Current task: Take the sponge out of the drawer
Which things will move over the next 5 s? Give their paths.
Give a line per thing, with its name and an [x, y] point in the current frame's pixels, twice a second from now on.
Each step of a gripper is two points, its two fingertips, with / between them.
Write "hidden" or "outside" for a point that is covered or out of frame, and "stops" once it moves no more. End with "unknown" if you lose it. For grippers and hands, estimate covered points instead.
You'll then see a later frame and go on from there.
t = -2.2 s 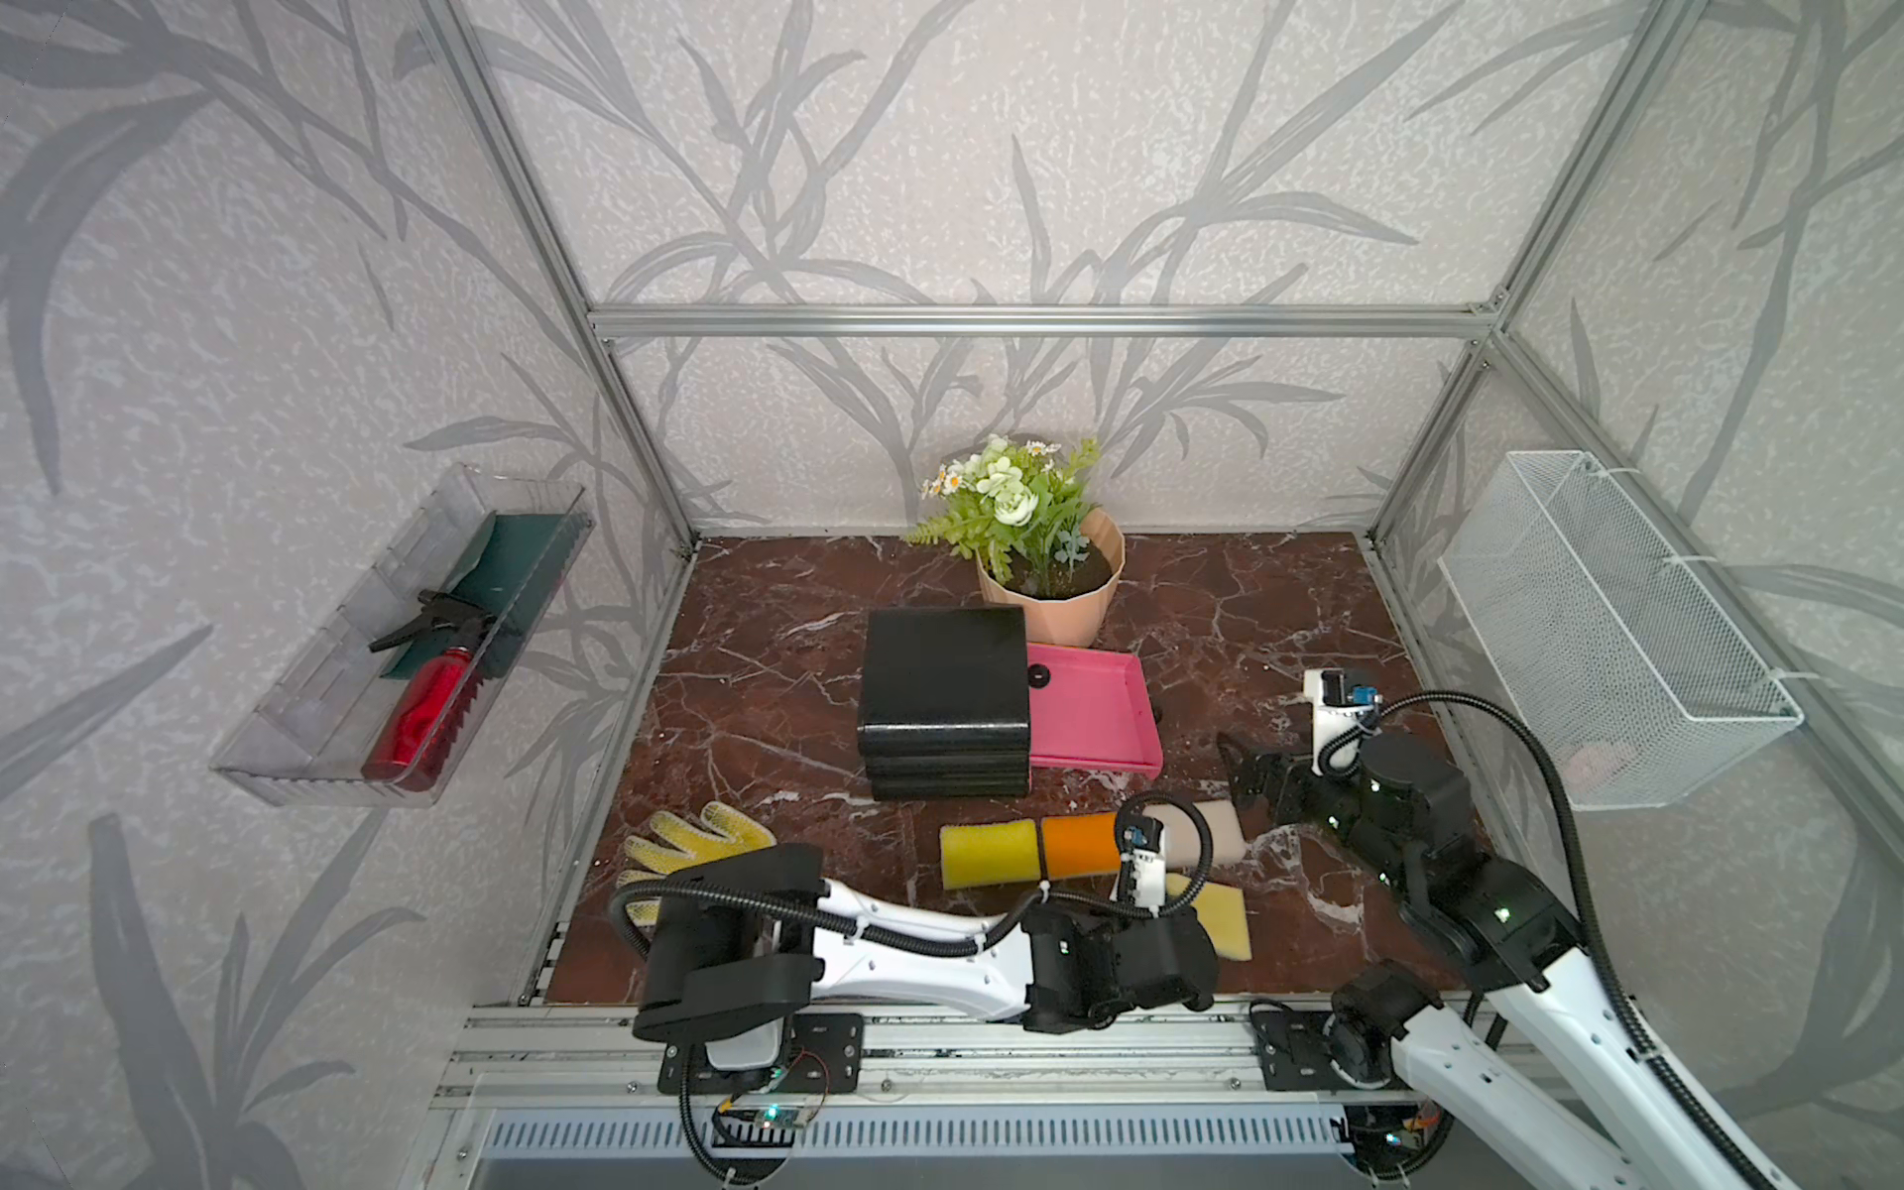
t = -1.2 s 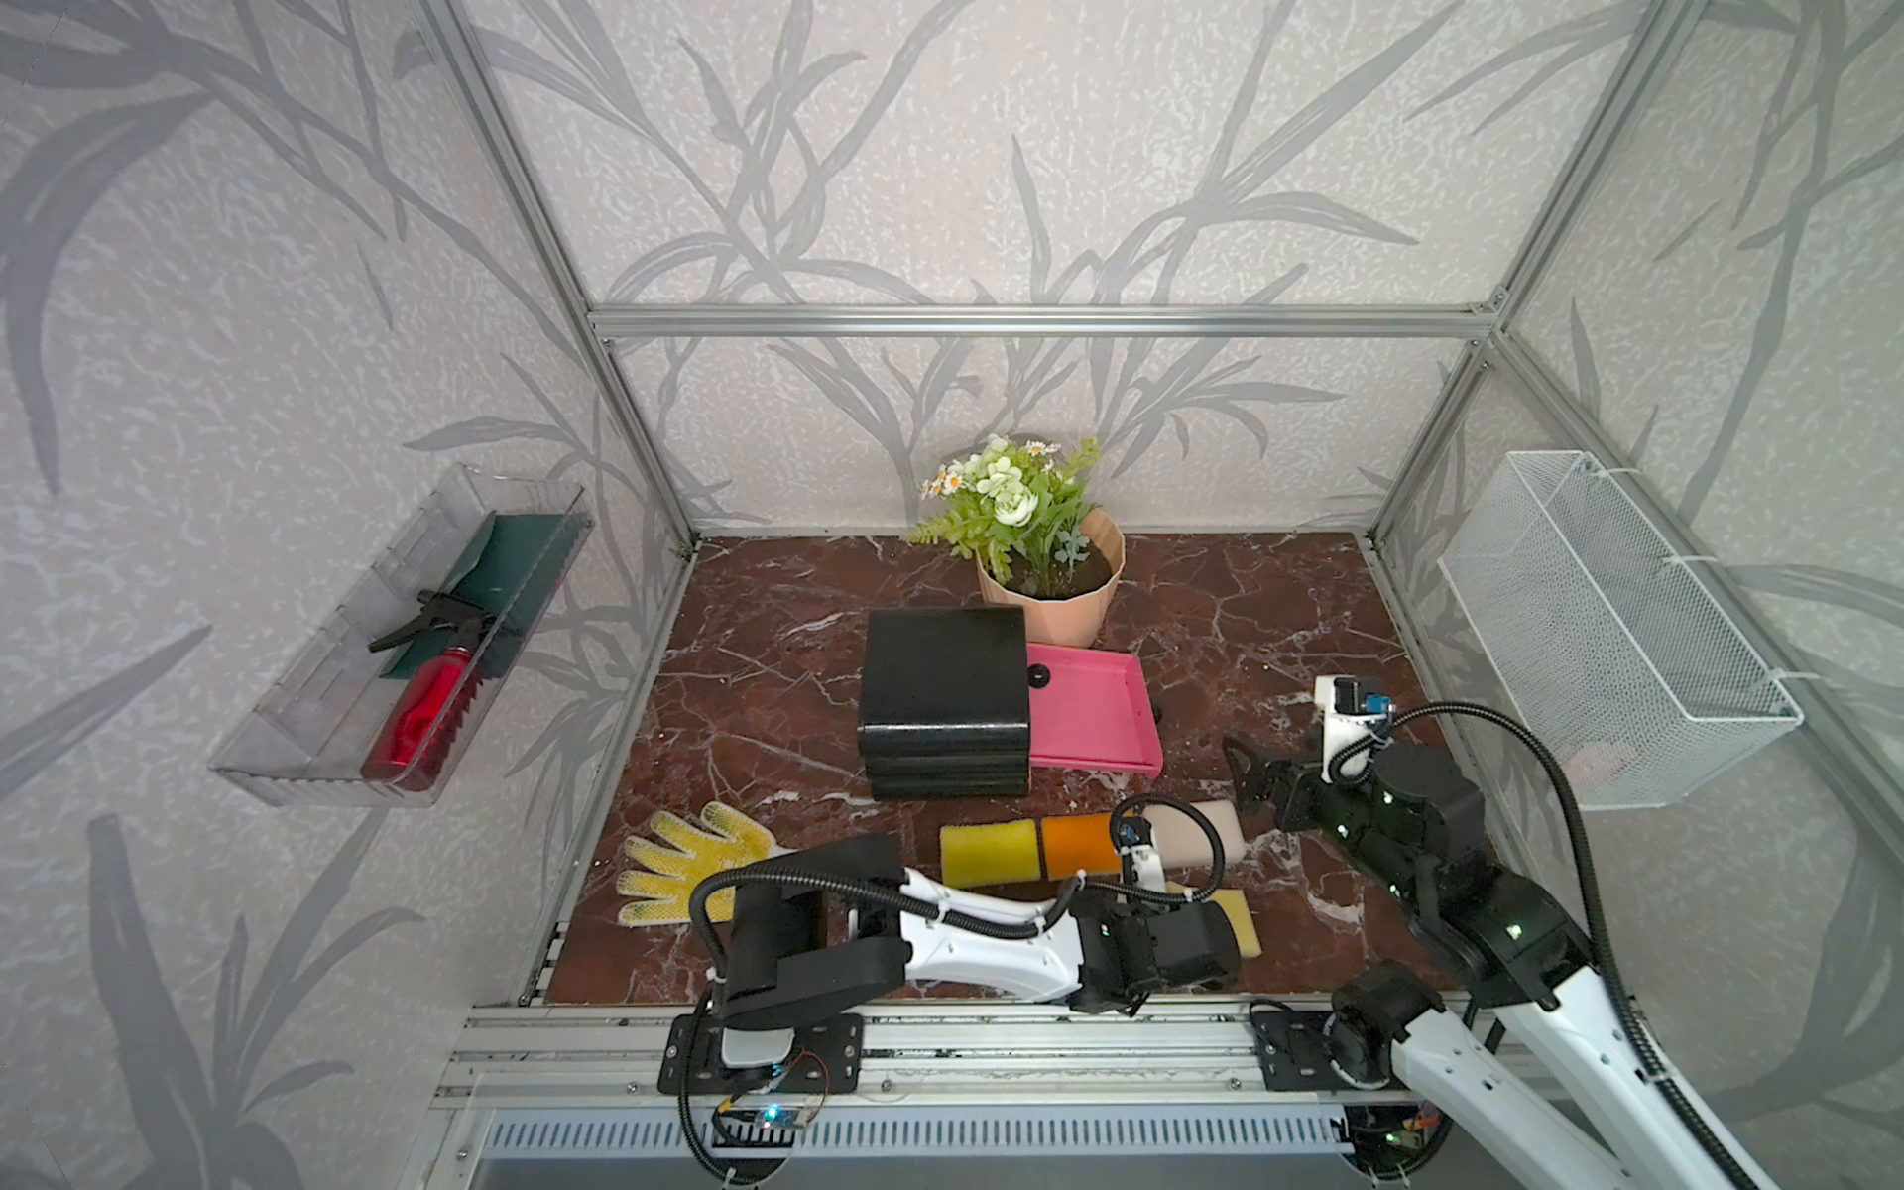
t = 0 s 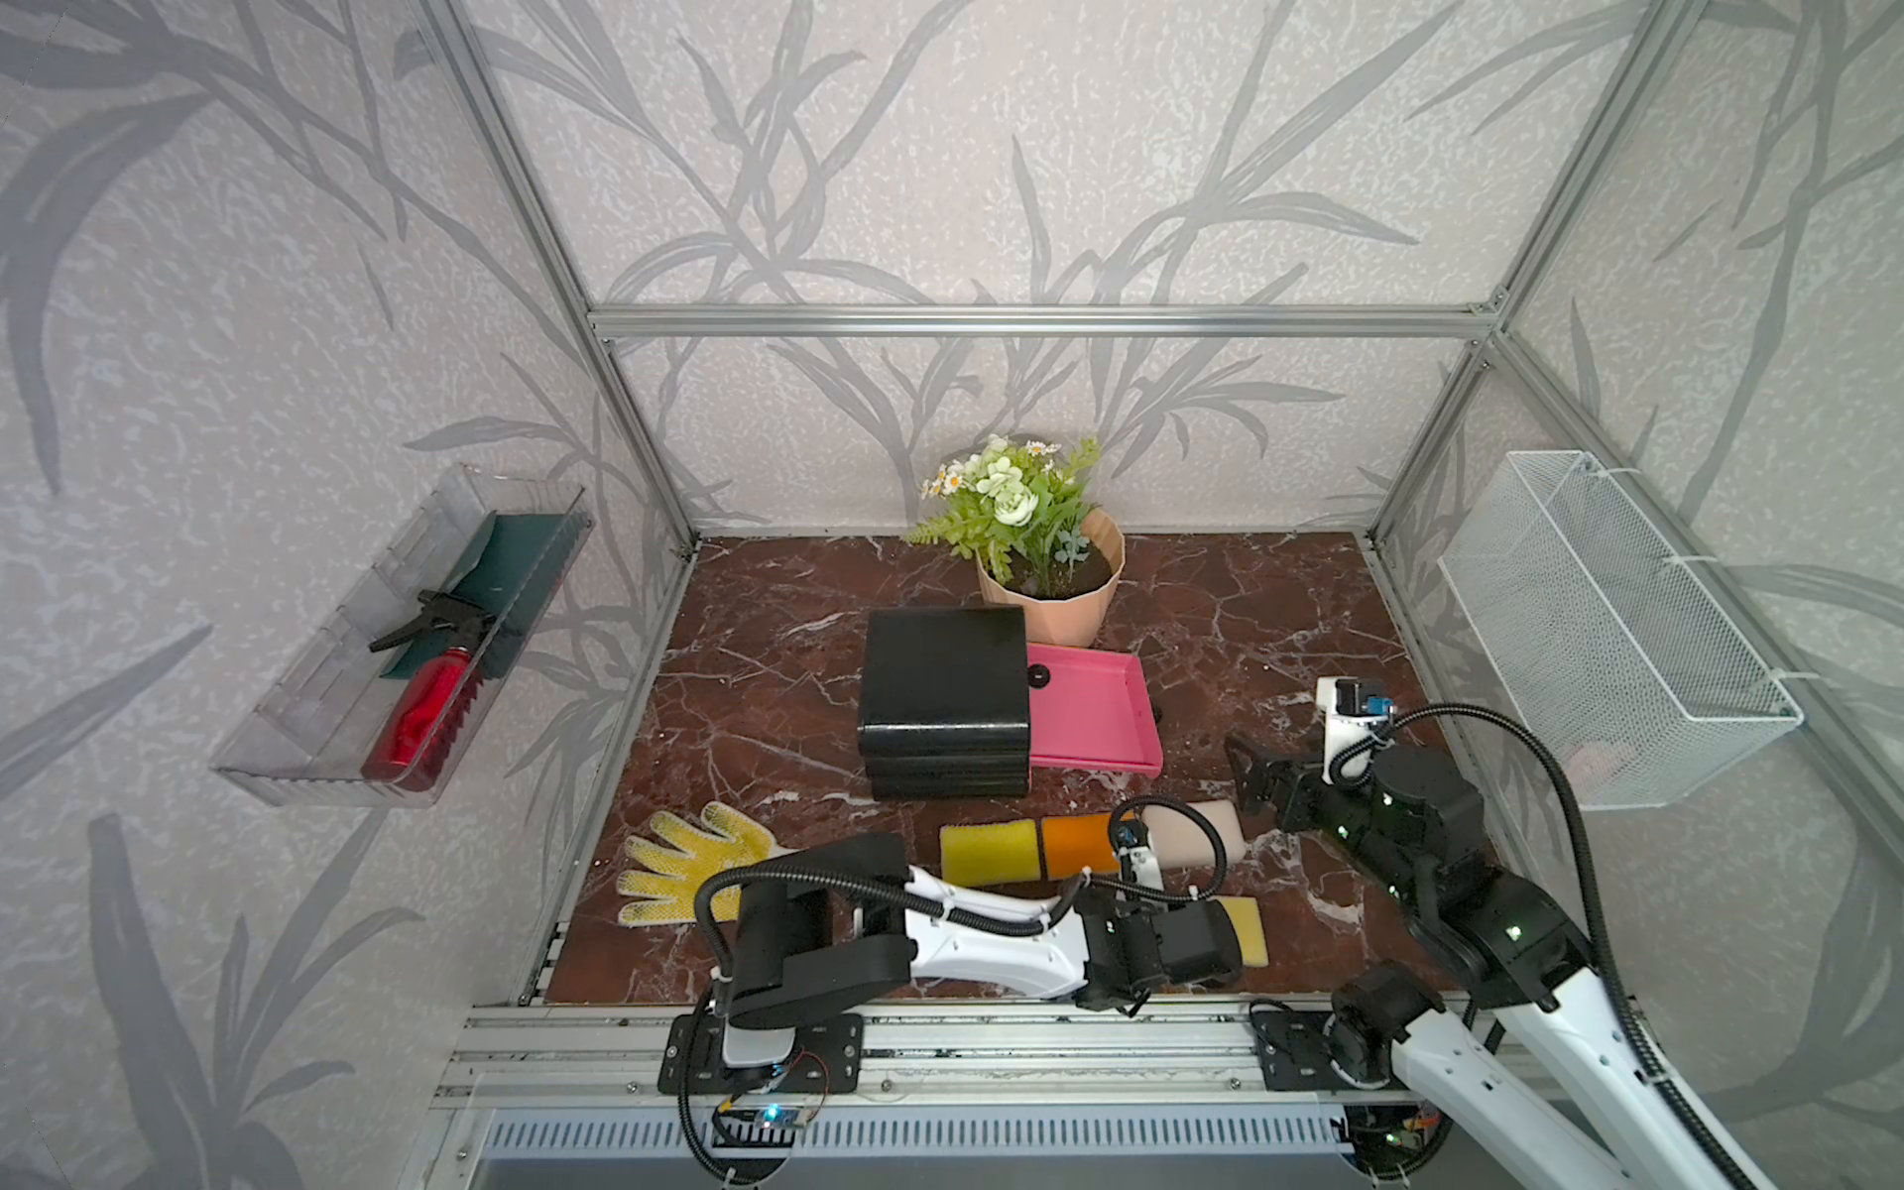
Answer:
robot's left gripper: [1164, 925]/[1195, 922] [1150, 926]/[1204, 920] [1139, 919]/[1218, 913] [1098, 830]/[1184, 837] [926, 650]/[1014, 646] [871, 660]/[946, 645] [864, 686]/[932, 673] stops
robot's right gripper: [1228, 739]/[1300, 734] [1229, 738]/[1301, 734] [1230, 738]/[1302, 734] [1226, 739]/[1299, 737] [1197, 739]/[1267, 736] [1183, 734]/[1253, 732] [1179, 734]/[1249, 736] [1175, 751]/[1245, 754] [1166, 765]/[1234, 767] [1154, 752]/[1220, 755] [1127, 749]/[1187, 749]

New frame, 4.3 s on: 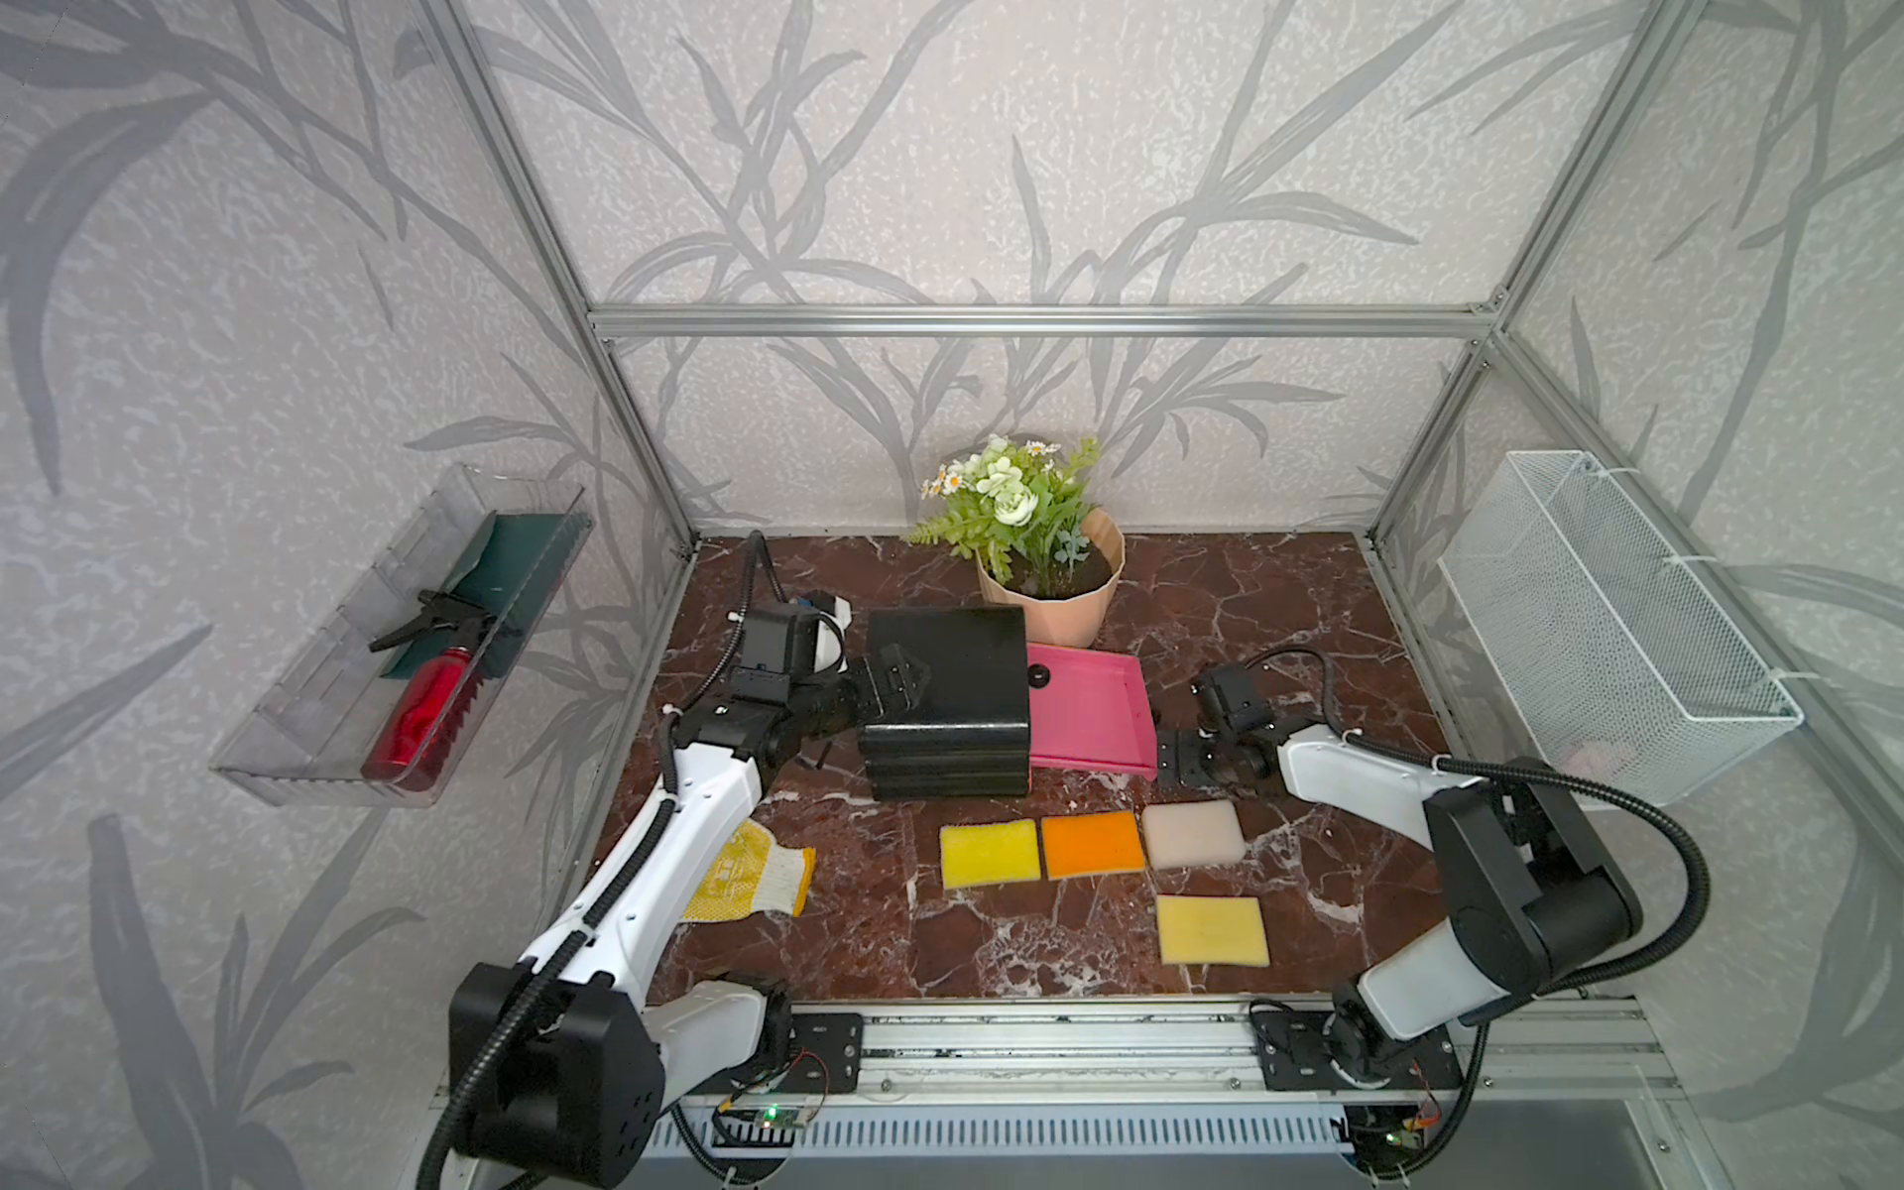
pink drawer: [1083, 711] [1068, 714] [1038, 705] hidden hidden hidden hidden hidden hidden hidden hidden
robot's left gripper: [871, 694]/[930, 672] [863, 695]/[921, 670] [869, 696]/[925, 670] [896, 702]/[948, 677] [883, 698]/[935, 672] [870, 690]/[919, 662] [848, 673]/[904, 653] [897, 658]/[950, 650] [904, 665]/[954, 657] stops
robot's right gripper: [1157, 758]/[1224, 760] [1134, 747]/[1196, 748] [1099, 747]/[1154, 743] [1053, 734]/[1102, 720] [1033, 735]/[1084, 723] [1022, 727]/[1074, 714] [1072, 716]/[1119, 714] [1056, 739]/[1082, 748] [1042, 732]/[1055, 743] [1034, 726]/[1041, 734] [1030, 728]/[1036, 736]

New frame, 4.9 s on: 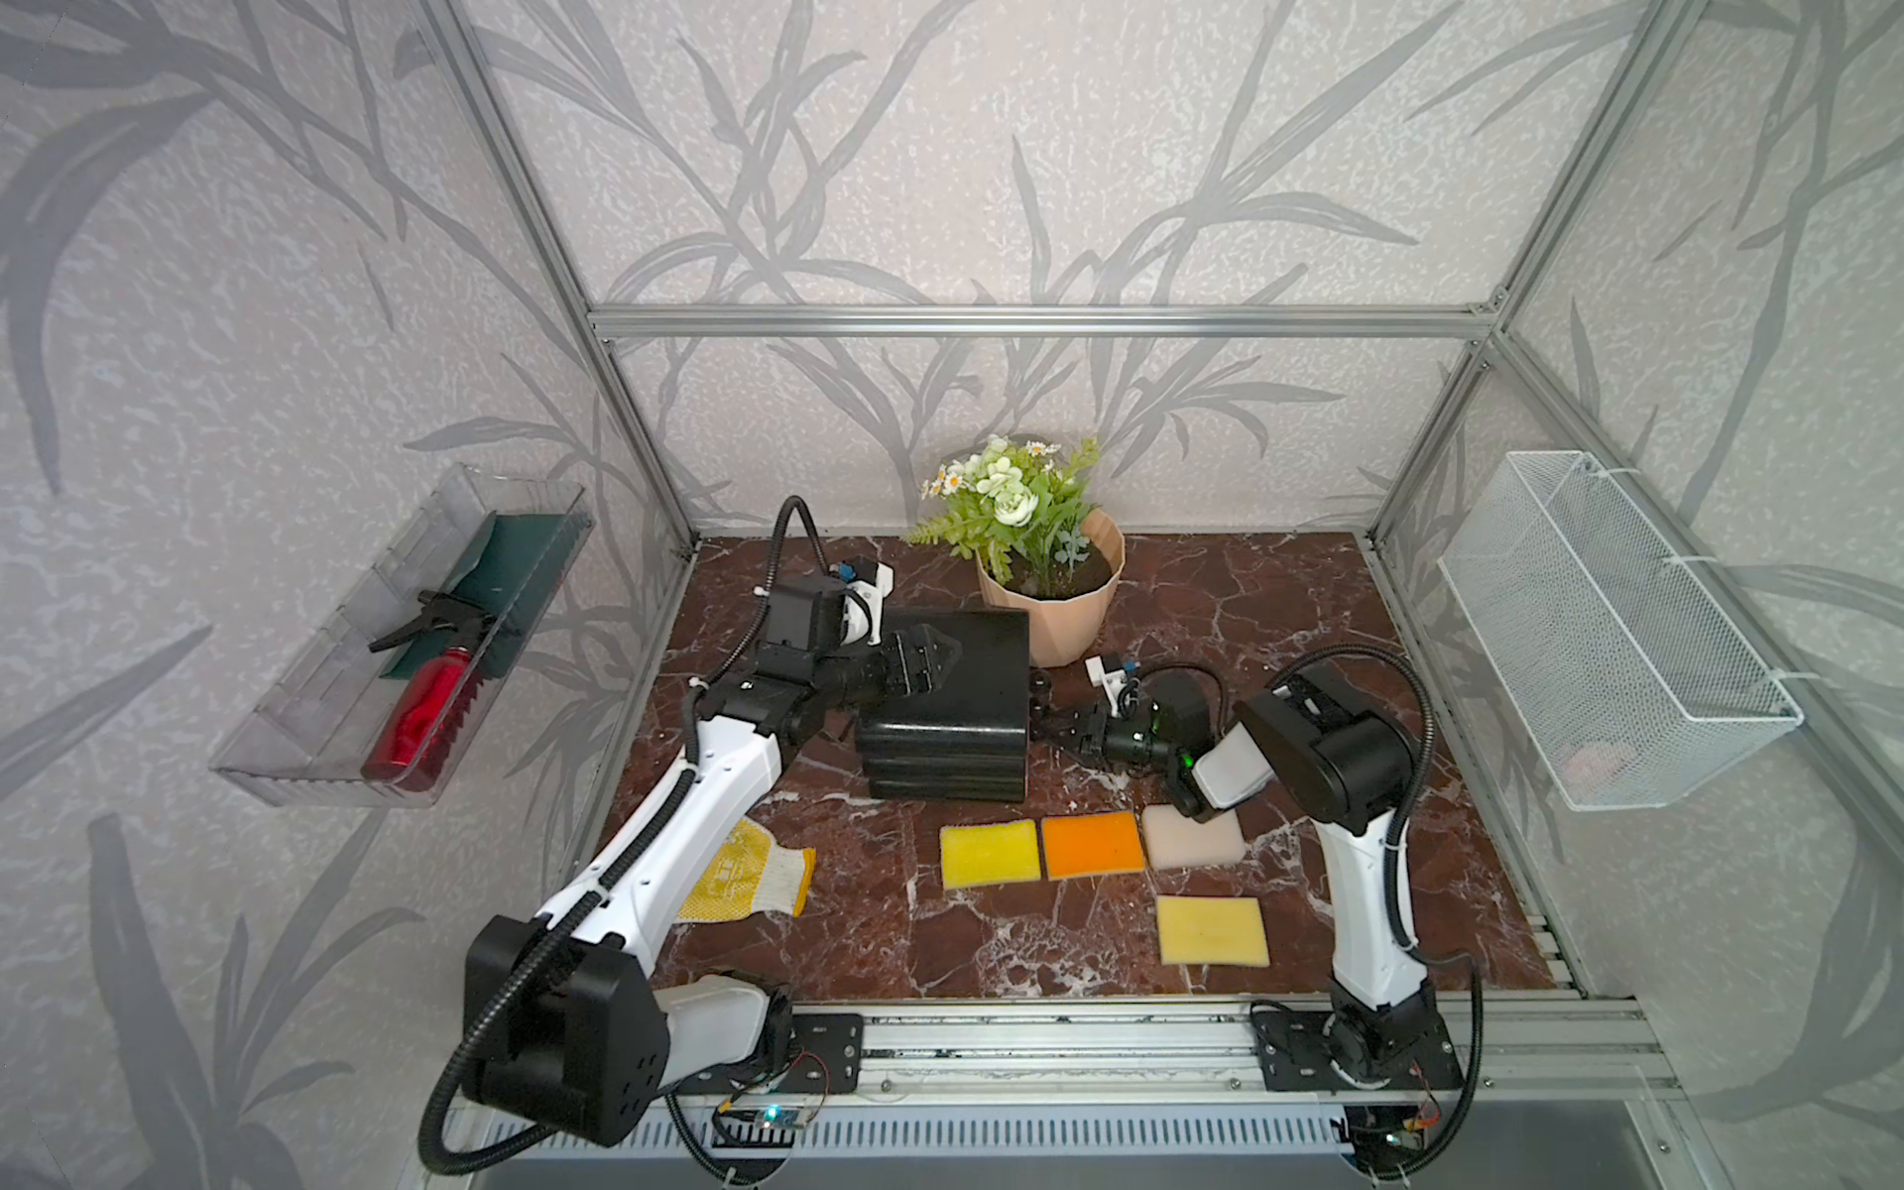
pink drawer: hidden hidden [1020, 732] [1056, 732] stops
wavy yellow sponge: hidden hidden [1038, 729] [1072, 729] [1077, 729] [1077, 729] [1077, 729] [1077, 729] [1077, 729] [1078, 728] [1088, 712]
robot's right gripper: [1032, 726]/[1038, 734] [1029, 731]/[1034, 737] [1077, 727]/[1083, 733] [1129, 722]/[1138, 728] [1159, 721]/[1166, 725] [1170, 727]/[1177, 731] [1140, 706]/[1166, 708] [1060, 741]/[1094, 727] [1054, 750]/[1084, 738] [1051, 745]/[1086, 732] [1064, 735]/[1075, 732]

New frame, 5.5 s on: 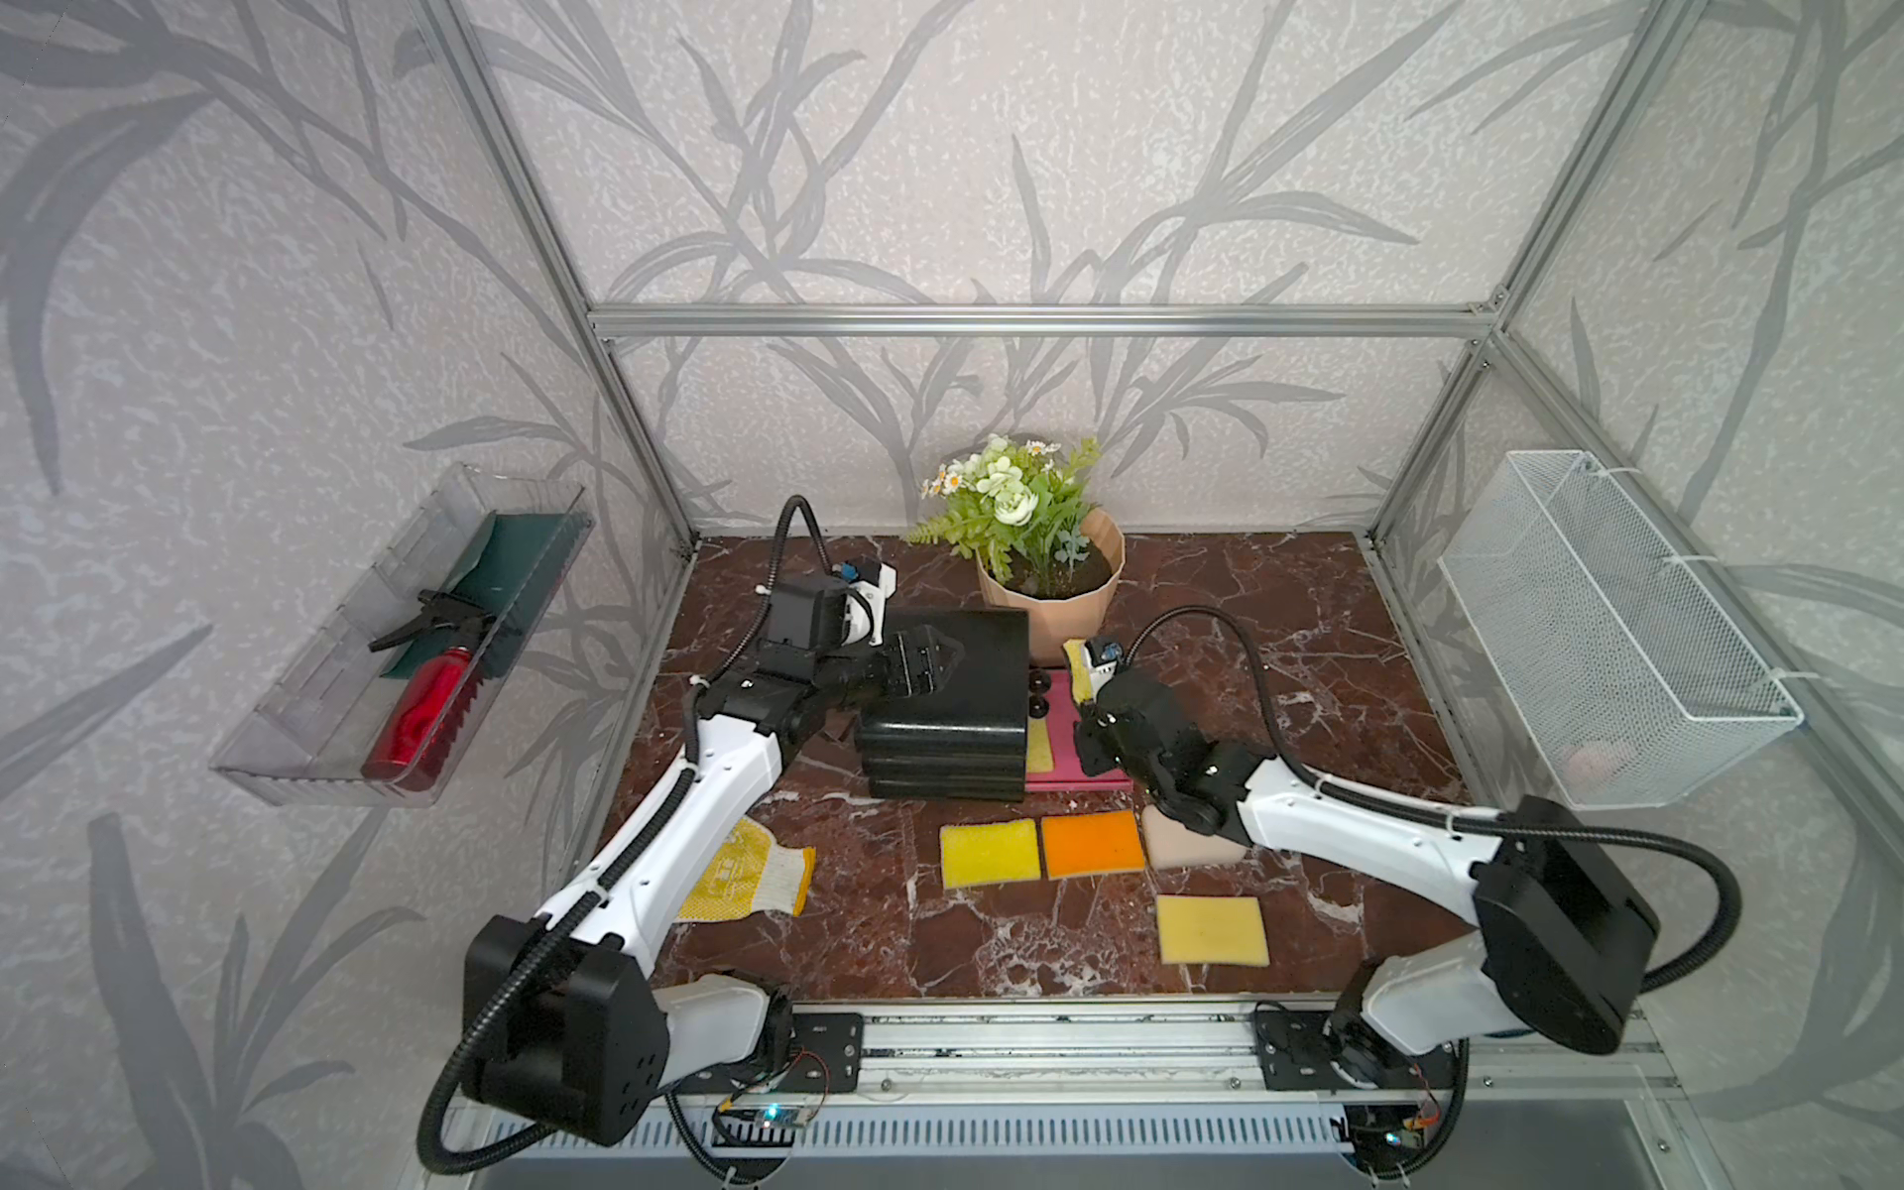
wavy yellow sponge: [1083, 681] [1064, 722] [1056, 749] [1059, 754] [1063, 761] [1086, 804] [1110, 890] [1110, 892] [1106, 916] [1104, 931] [1104, 931]
robot's left gripper: [915, 659]/[963, 652] [956, 648]/[1007, 649] [1000, 729]/[1049, 733] [1031, 740]/[1060, 742] [1051, 742]/[1051, 742] [1056, 793]/[1057, 793] [1091, 891]/[1092, 891] [1092, 895]/[1092, 895] [1086, 917]/[1087, 917] [1078, 935]/[1079, 935] [1064, 943]/[1091, 933]
robot's right gripper: [1082, 706]/[1086, 705] [1084, 731]/[1087, 727] [1079, 791]/[1081, 786] [1078, 797]/[1079, 792] [1079, 803]/[1098, 763] [1127, 738]/[1189, 695] [1149, 740]/[1215, 710] [1155, 745]/[1223, 716] stops

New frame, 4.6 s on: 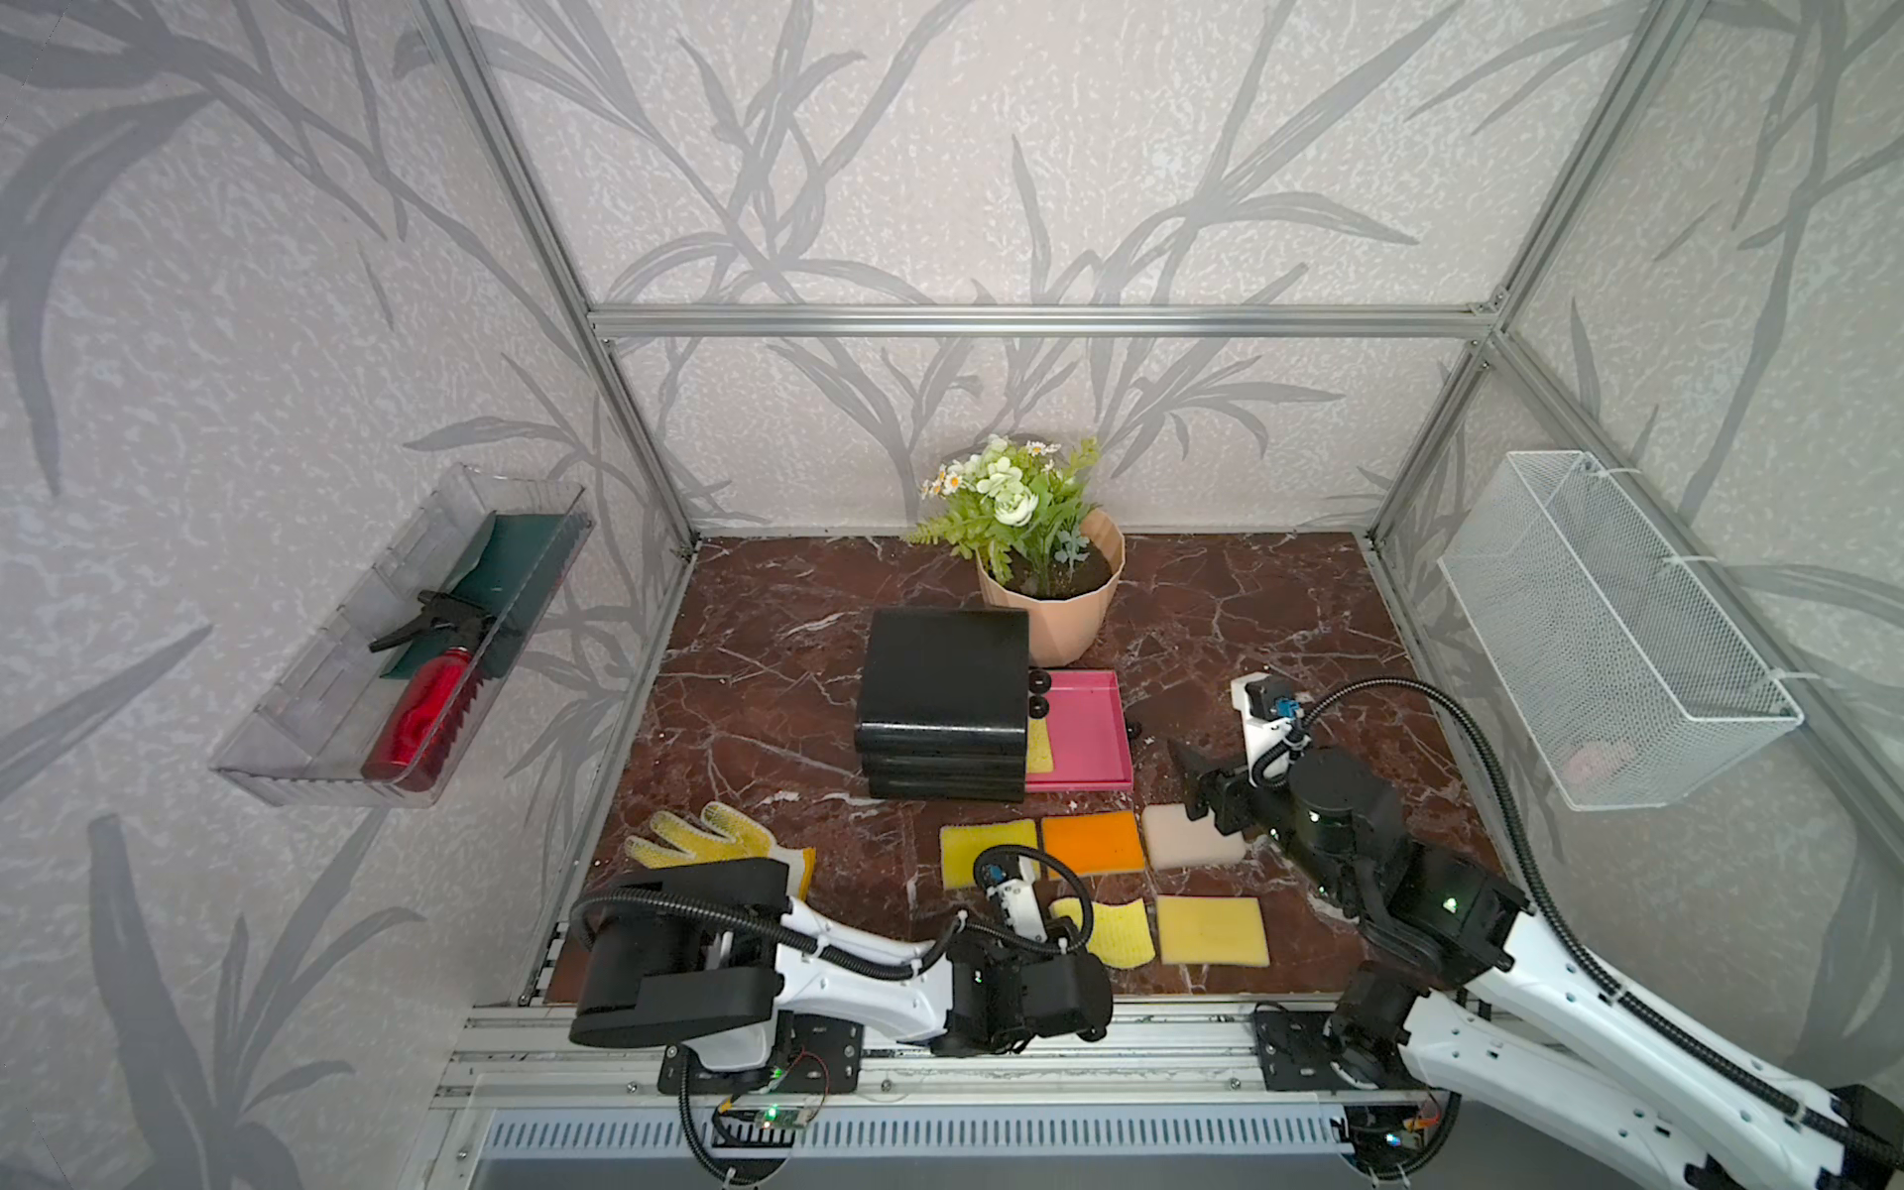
porous yellow sponge: [1023, 735] [1023, 735] [1023, 735] [1023, 735] [1023, 735] [1023, 735] [1023, 735] [1023, 735] [1023, 735] [1023, 735] [1059, 699]
robot's left gripper: [1073, 937]/[1078, 935] [1062, 943]/[1093, 930] [1040, 934]/[1094, 918] [975, 847]/[1040, 833] [838, 743]/[924, 728] [848, 658]/[940, 655] [927, 670]/[994, 668] [929, 684]/[987, 680] [922, 683]/[978, 677] stops
robot's right gripper: [1171, 741]/[1239, 718] [1170, 743]/[1238, 719] [1164, 743]/[1231, 719] [1157, 741]/[1224, 718] [1139, 740]/[1204, 719] [1092, 720]/[1152, 700] [1068, 743]/[1115, 728] [1044, 750]/[1082, 741] [1033, 750]/[1065, 742] [1032, 745]/[1040, 744] [1067, 725]/[1067, 725]

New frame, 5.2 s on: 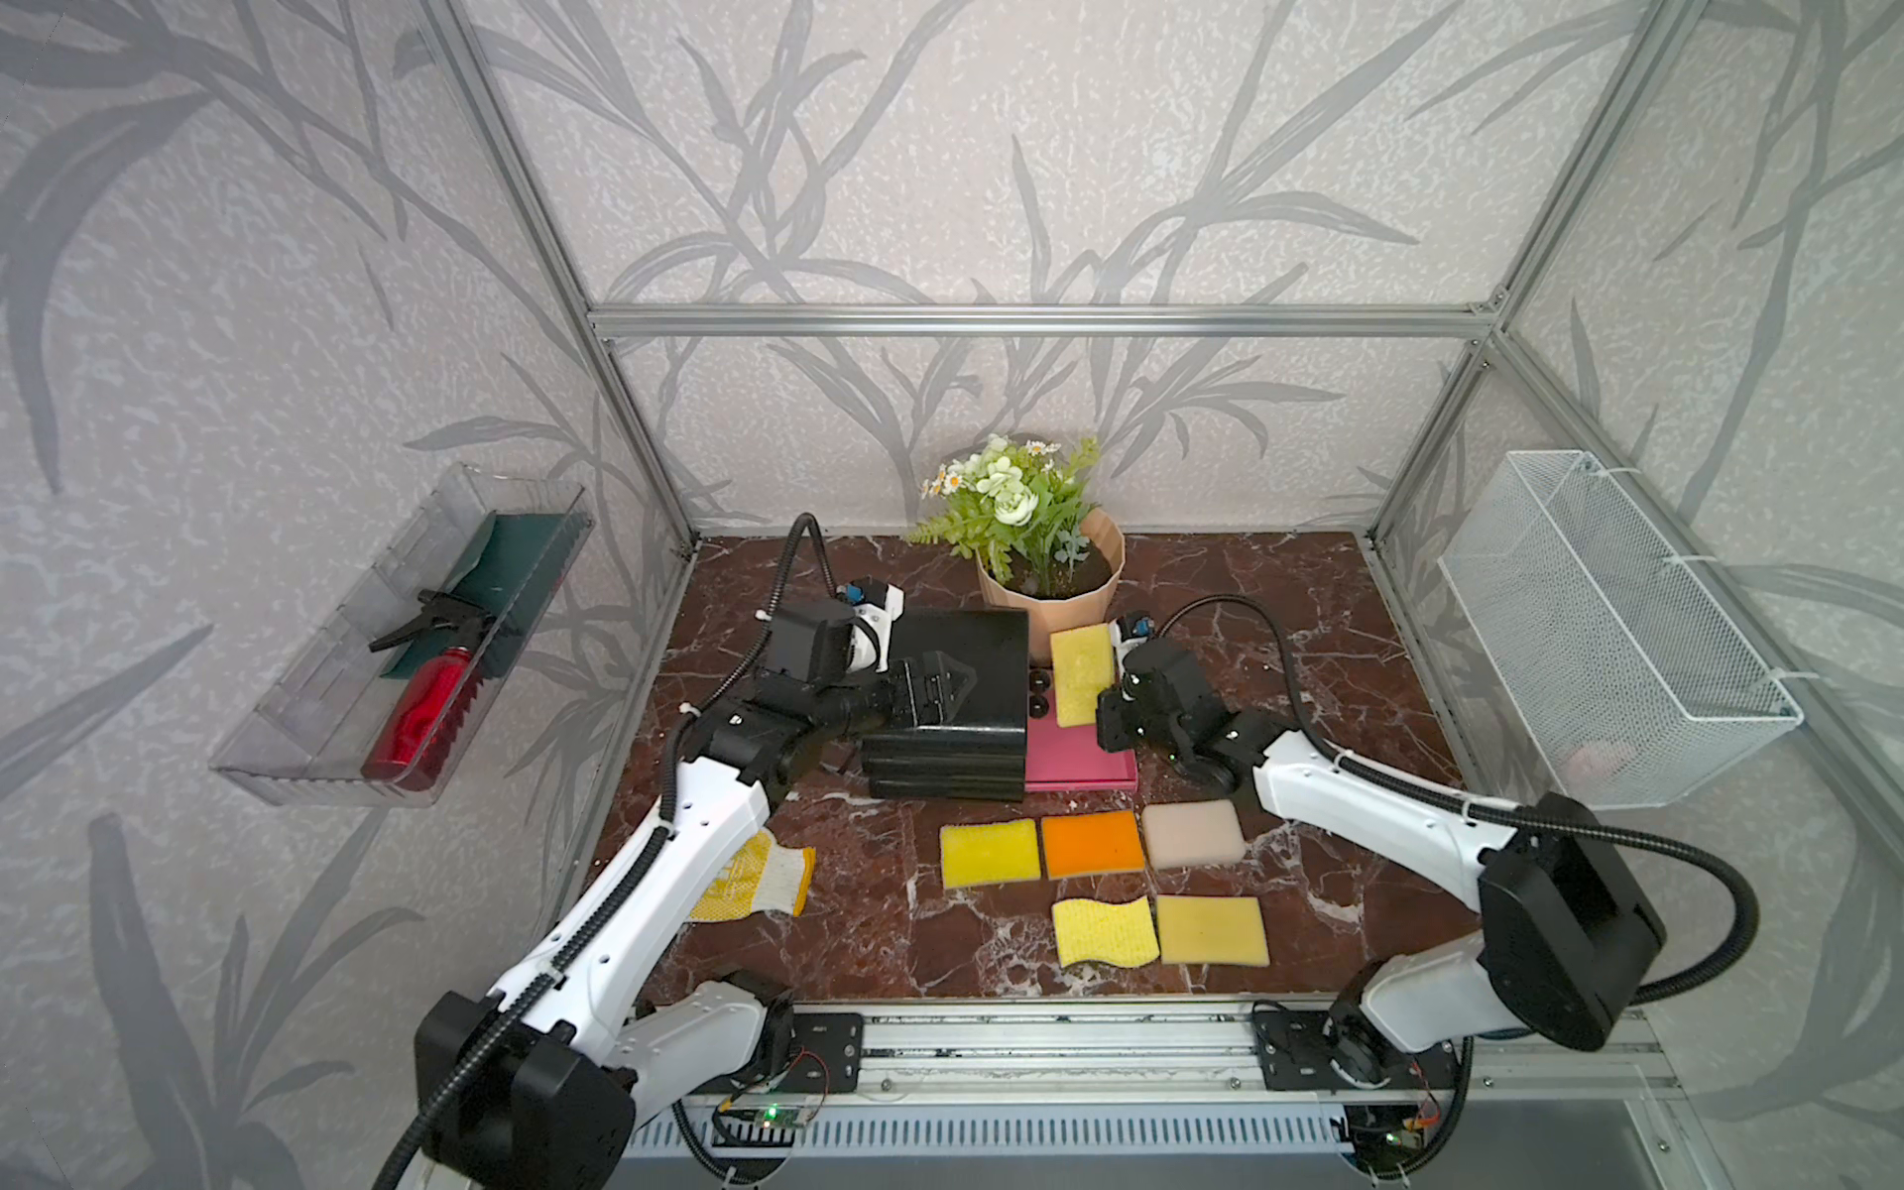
porous yellow sponge: [1083, 675] [1098, 707] [1065, 757] [1063, 776] [1059, 787] [1029, 812] [993, 863] [981, 900] [982, 920] [991, 934] [997, 934]
robot's left gripper: [916, 680]/[972, 675] [951, 656]/[1007, 669] [992, 709]/[1046, 738] [1020, 738]/[1048, 757] [1036, 757]/[1036, 757] [991, 792]/[991, 792] [956, 863]/[956, 863] [940, 905]/[940, 905] [947, 925]/[948, 925] [956, 942]/[956, 942] [940, 946]/[962, 939]
robot's right gripper: [1105, 695]/[1105, 695] [1133, 696]/[1133, 696] [1098, 774]/[1098, 774] [1098, 788]/[1098, 788] [1099, 795]/[1102, 787] [1132, 740]/[1166, 714] [1145, 732]/[1185, 711] [1147, 729]/[1199, 708] stops

